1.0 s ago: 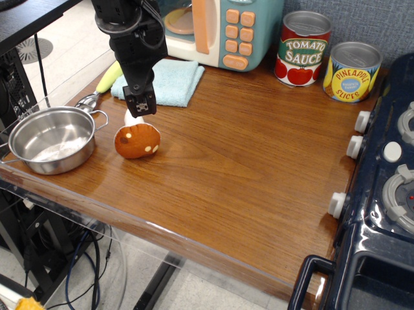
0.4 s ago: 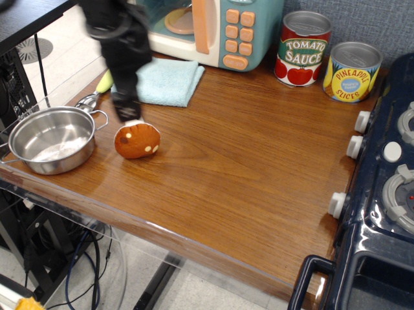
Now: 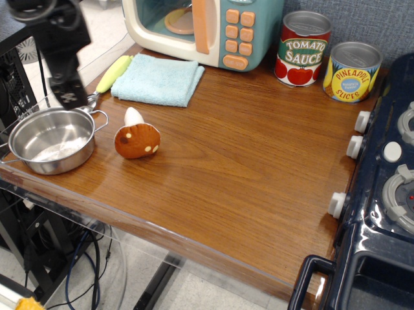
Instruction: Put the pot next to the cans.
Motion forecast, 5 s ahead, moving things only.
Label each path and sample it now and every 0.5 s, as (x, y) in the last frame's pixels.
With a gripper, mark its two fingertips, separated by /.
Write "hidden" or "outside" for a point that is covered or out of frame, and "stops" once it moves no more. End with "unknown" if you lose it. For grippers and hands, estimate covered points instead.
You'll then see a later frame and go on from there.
small steel pot: (53, 140) (53, 140) (53, 140) (53, 140) (55, 136) (58, 124) (62, 90) (90, 67) (217, 84) (273, 108) (286, 113)
black robot gripper: (72, 107)/(71, 80) (47, 146)/(45, 115) (43, 168)/(41, 135) (50, 178)/(46, 143) (59, 171)/(55, 147) (66, 155)/(64, 143) (76, 119)/(73, 107) (107, 94)/(104, 83) (228, 117)/(225, 105) (285, 142)/(282, 128) (297, 152)/(291, 130)

